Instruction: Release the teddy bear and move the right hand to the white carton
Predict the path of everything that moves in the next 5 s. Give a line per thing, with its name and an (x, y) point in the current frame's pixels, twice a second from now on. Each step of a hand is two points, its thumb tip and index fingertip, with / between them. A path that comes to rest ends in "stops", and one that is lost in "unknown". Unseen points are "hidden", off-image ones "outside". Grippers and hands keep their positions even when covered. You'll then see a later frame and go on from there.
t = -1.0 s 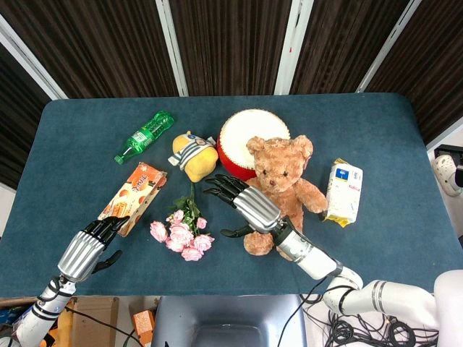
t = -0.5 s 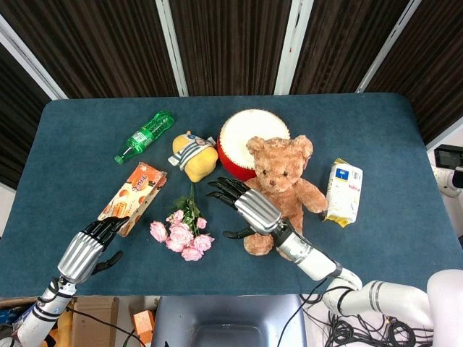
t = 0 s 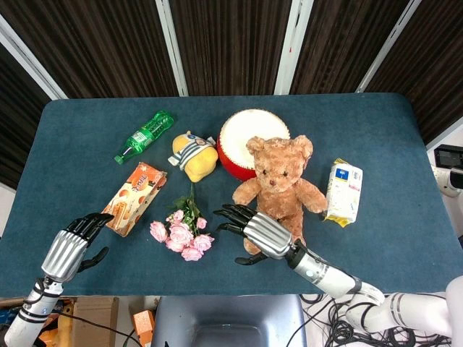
left robot hand: (108, 248)/(114, 217) (80, 249)/(83, 223) (59, 248)/(60, 227) (55, 247)/(55, 226) stops
right robot hand: (236, 260)/(217, 228) (279, 266)/(268, 243) (336, 243)/(332, 215) (360, 220)/(361, 191) (343, 214)/(344, 190) (324, 213)/(325, 190) (318, 218)/(315, 193) (320, 214)/(317, 192) (316, 214)/(315, 195) stops

